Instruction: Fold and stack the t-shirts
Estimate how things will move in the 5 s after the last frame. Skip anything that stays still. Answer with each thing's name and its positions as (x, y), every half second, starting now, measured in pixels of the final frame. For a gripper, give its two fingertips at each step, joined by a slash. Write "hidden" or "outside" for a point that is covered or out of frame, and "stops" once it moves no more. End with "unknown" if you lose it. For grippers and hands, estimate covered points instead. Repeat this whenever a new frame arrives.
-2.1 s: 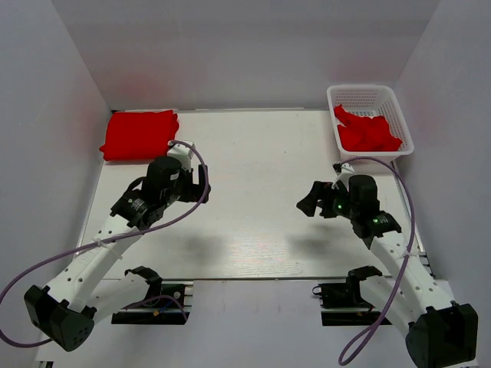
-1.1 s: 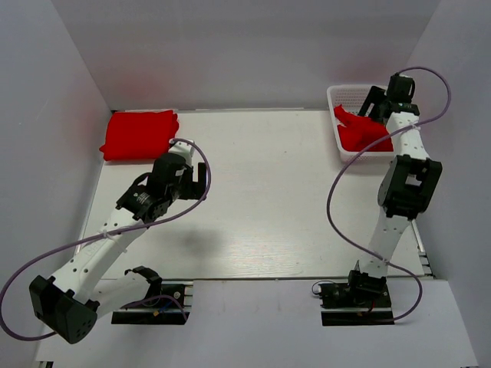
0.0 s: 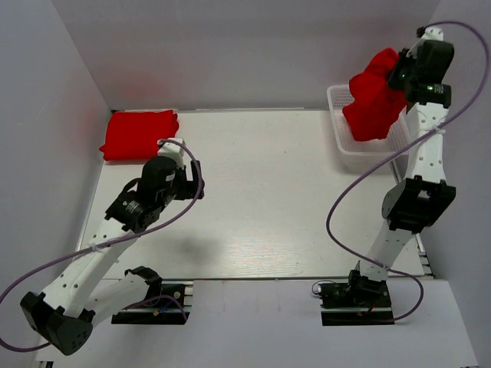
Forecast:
red t-shirt: (375, 98) (340, 83) (274, 153) (274, 190) (275, 197) (275, 197) (276, 197) (276, 199) (272, 197) (250, 185) (196, 158)
robot's left gripper: (176, 180)/(203, 182) (169, 187)/(196, 186) (163, 198)/(190, 195) (165, 197)/(192, 194) (171, 198)/(197, 193) (205, 168)/(229, 165) (224, 161)/(243, 160) (231, 166)/(231, 166) (224, 158)/(224, 158) (207, 113)/(207, 113) (123, 66)/(123, 66)
robot's right gripper: (387, 76)/(390, 76) (350, 46)/(352, 46) (287, 128)/(288, 127) (277, 181)/(295, 178) (295, 185)/(317, 179) (303, 217)/(326, 216) (303, 231)/(324, 234) (301, 234)/(318, 236) (310, 231)/(310, 231) (335, 173)/(335, 173) (396, 111)/(396, 111)

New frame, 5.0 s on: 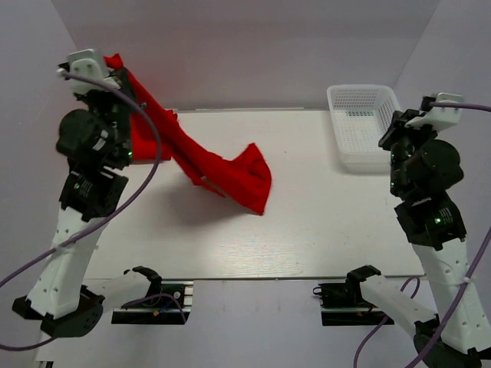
red t-shirt: (197, 158) (154, 174) (185, 190) (205, 192) (205, 192) (205, 192) (205, 192) (206, 189) (219, 178) (238, 153) (257, 127)
robot's left gripper: (122, 66)/(122, 66) (148, 72)/(148, 72) (252, 120)/(252, 120) (280, 162)/(297, 170) (194, 188)/(220, 186) (179, 242)/(205, 235) (179, 246)/(203, 239) (191, 231)/(191, 231) (173, 165)/(173, 165) (145, 116)/(145, 116) (121, 61)/(121, 61)
robot's right gripper: (396, 111)/(396, 111) (336, 134)/(336, 134) (328, 172)/(328, 172) (317, 188)/(338, 190) (299, 185)/(322, 183) (278, 170)/(297, 165) (263, 180)/(280, 171) (271, 178)/(271, 178) (286, 133)/(286, 133) (347, 104)/(347, 104) (383, 79)/(383, 79)

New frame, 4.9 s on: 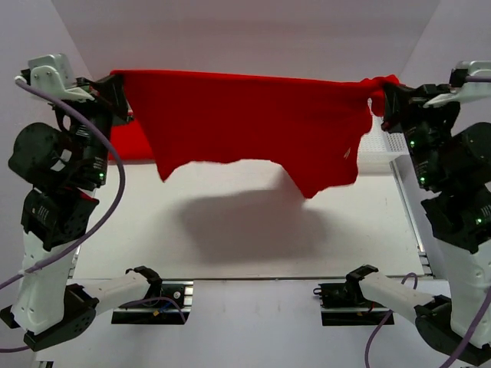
red t-shirt: (259, 123) (252, 136) (259, 98) (257, 129) (259, 183) (259, 188) (258, 183) (259, 168) (259, 163) stops
robot's left gripper: (118, 71)/(118, 71) (171, 60)/(171, 60) (156, 9)/(156, 9) (172, 151)/(172, 151) (166, 226)/(190, 216) (181, 197)/(205, 191) (183, 184)/(204, 177) (185, 158)/(206, 154) (193, 151)/(214, 148) (170, 192)/(193, 184) (165, 222)/(189, 212)
robot's right gripper: (388, 81)/(388, 81) (342, 75)/(342, 75) (343, 16)/(343, 16) (325, 154)/(325, 154) (307, 218)/(329, 220) (298, 199)/(320, 200) (292, 198)/(314, 199) (294, 171)/(315, 174) (302, 160)/(324, 160) (308, 213)/(330, 215) (303, 224)/(322, 227)

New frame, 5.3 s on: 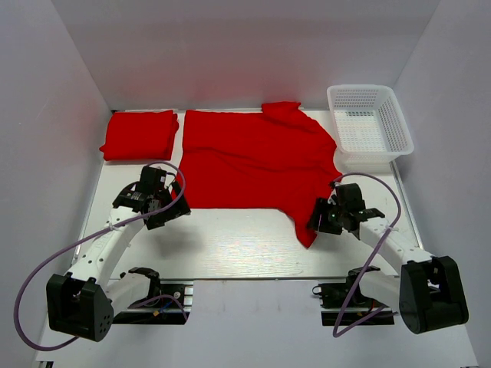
red t-shirt: (259, 163) (259, 163) (260, 163) (261, 166) (262, 167) (262, 167) (261, 170) (259, 174) stops
robot's left gripper: (164, 223)/(188, 213) (164, 223)/(188, 213) (163, 219)/(187, 209) (164, 220)/(187, 210) (164, 221)/(188, 211) (173, 201)/(195, 193) (174, 206)/(196, 198) (166, 221)/(189, 211) (153, 233)/(175, 219) (155, 234)/(172, 222) (169, 222)/(169, 222)
robot's right gripper: (307, 226)/(319, 229) (312, 225)/(312, 225) (300, 224)/(300, 224) (278, 249)/(280, 248) (271, 243)/(285, 233) (282, 220)/(303, 219) (293, 214)/(314, 219) (296, 217)/(317, 222) (306, 224)/(328, 231) (311, 232)/(333, 240) (311, 243)/(333, 252)

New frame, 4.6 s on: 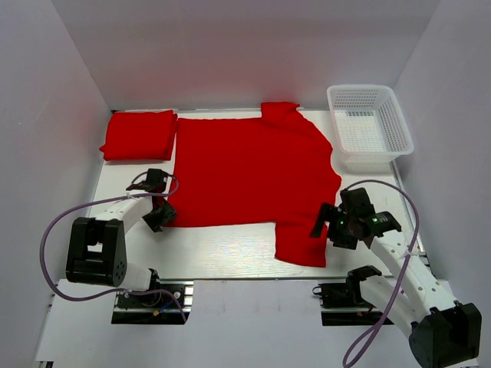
red t-shirt: (258, 175) (258, 175) (258, 175) (258, 176) (258, 179) (255, 177) (253, 171) (253, 165) (253, 162) stops
robot's left gripper: (161, 229)/(170, 222) (169, 222)/(169, 222) (171, 221)/(171, 221) (173, 222)/(173, 222) (172, 231)/(172, 231) (173, 230)/(173, 230) (175, 208)/(175, 208) (169, 189)/(169, 189) (173, 179)/(173, 179) (168, 171)/(180, 165) (161, 164)/(181, 154)
robot's right gripper: (311, 235)/(333, 243) (311, 244)/(333, 254) (306, 253)/(326, 265) (313, 254)/(313, 254) (317, 247)/(317, 247) (312, 228)/(312, 228) (312, 179)/(312, 179) (314, 162)/(314, 162) (314, 146)/(314, 146) (307, 136)/(311, 137) (297, 143)/(317, 147)

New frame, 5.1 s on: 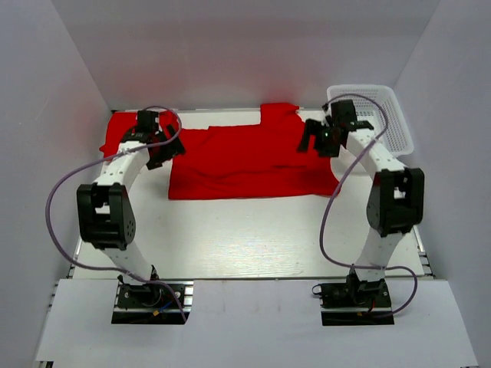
red t-shirt: (253, 159) (254, 161) (258, 176) (261, 196) stops
robot's left gripper: (163, 164)/(183, 154) (181, 189)/(200, 180) (177, 211)/(197, 201) (166, 215)/(188, 203) (163, 207)/(185, 196) (161, 210)/(183, 198) (161, 212)/(183, 200) stops
robot's right gripper: (298, 151)/(318, 155) (297, 170)/(316, 175) (306, 200)/(325, 207) (310, 209)/(331, 216) (302, 205)/(321, 210) (298, 203)/(314, 209) (304, 198)/(313, 201) (310, 202)/(310, 202) (304, 187)/(304, 187) (304, 194)/(314, 196) (305, 199)/(315, 201)

